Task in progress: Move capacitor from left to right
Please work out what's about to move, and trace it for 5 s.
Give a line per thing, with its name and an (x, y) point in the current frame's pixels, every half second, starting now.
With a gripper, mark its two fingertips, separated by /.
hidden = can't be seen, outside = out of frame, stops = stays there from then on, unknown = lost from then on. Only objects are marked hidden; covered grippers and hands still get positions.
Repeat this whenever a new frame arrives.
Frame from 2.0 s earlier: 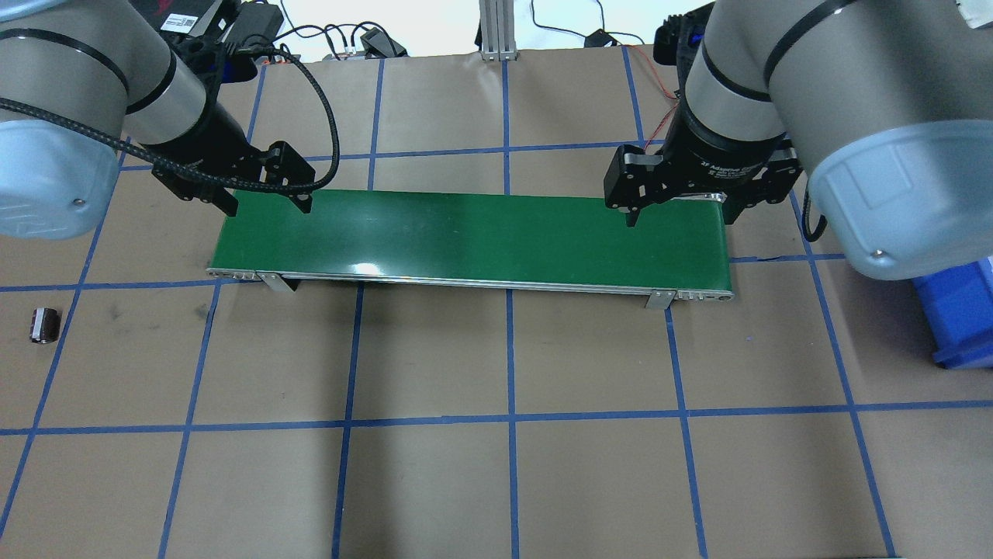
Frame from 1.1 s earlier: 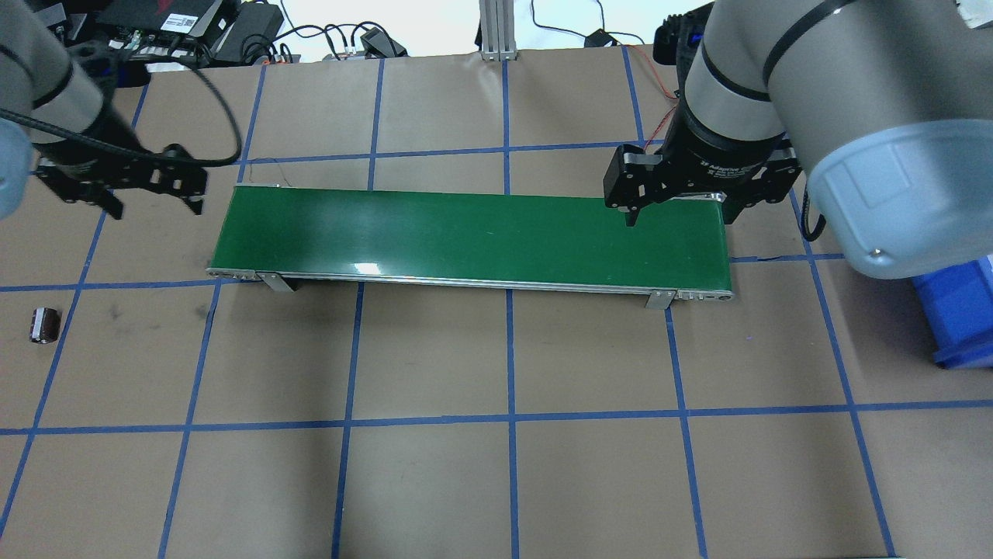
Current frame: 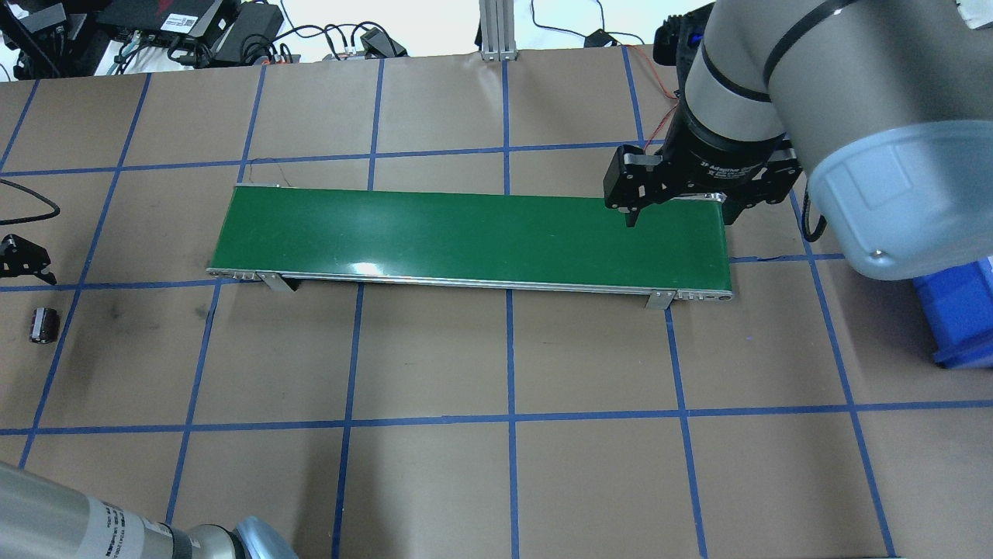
black cylindrical capacitor: (45, 325) (50, 323) (52, 321) (69, 291) (134, 224) (208, 222) (237, 214) (260, 214) (284, 213) (310, 214) (324, 214)
robot's left gripper: outside/(50, 282) (22, 328)/(71, 300) (44, 330)/(65, 318) (32, 303)/(53, 293) (123, 216)/(145, 215) (197, 223)/(216, 225) (230, 213)/(248, 214) (235, 210)/(273, 209) (212, 168)/(277, 170) (209, 196)/(274, 197) (205, 208)/(271, 210)
robot's right gripper: (633, 221)/(721, 220) (633, 220)/(721, 219) (623, 213)/(708, 212) (605, 193)/(679, 193) (605, 202)/(670, 202) (625, 231)/(682, 229) stops

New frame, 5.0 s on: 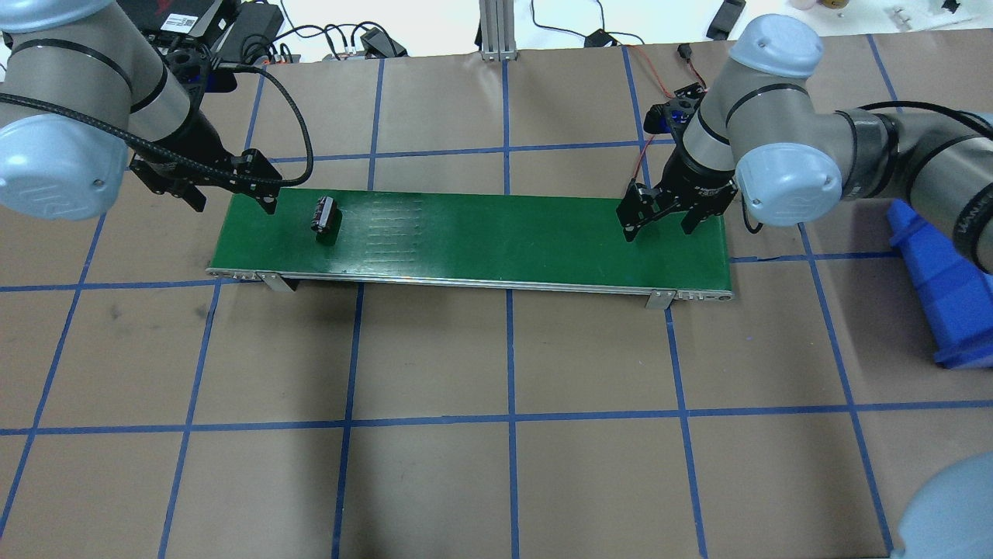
black cylindrical capacitor: (324, 214) (361, 216) (386, 217) (410, 219) (435, 219) (461, 220) (487, 221) (513, 222) (540, 223) (568, 224) (593, 225)
robot's right gripper: (625, 239)/(677, 233) (624, 233)/(676, 236) (624, 231)/(676, 235) (624, 234)/(677, 237) (625, 235)/(677, 239) (625, 236)/(677, 239) (625, 238)/(678, 241) (623, 236)/(675, 240) (621, 232)/(672, 240) (617, 230)/(666, 238) (602, 225)/(650, 235)

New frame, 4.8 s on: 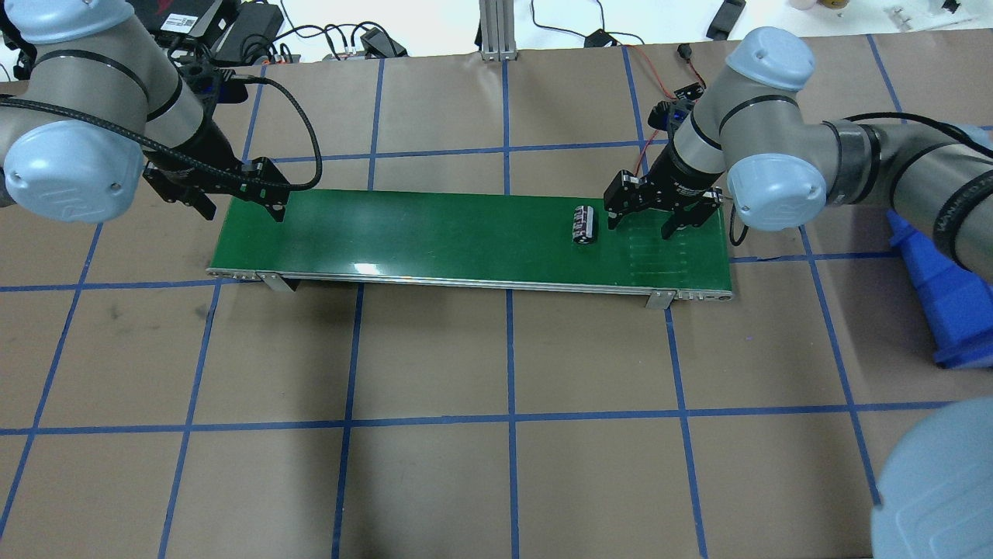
black cylindrical capacitor: (583, 224) (605, 226) (632, 227) (662, 224) (757, 183) (869, 171) hidden hidden hidden hidden hidden
robot's right gripper: (609, 226)/(657, 235) (599, 227)/(647, 237) (612, 234)/(655, 239) (648, 233)/(669, 233) (731, 189)/(754, 187) (924, 193)/(948, 188) outside (988, 268)/outside outside outside (870, 183)/(948, 169)

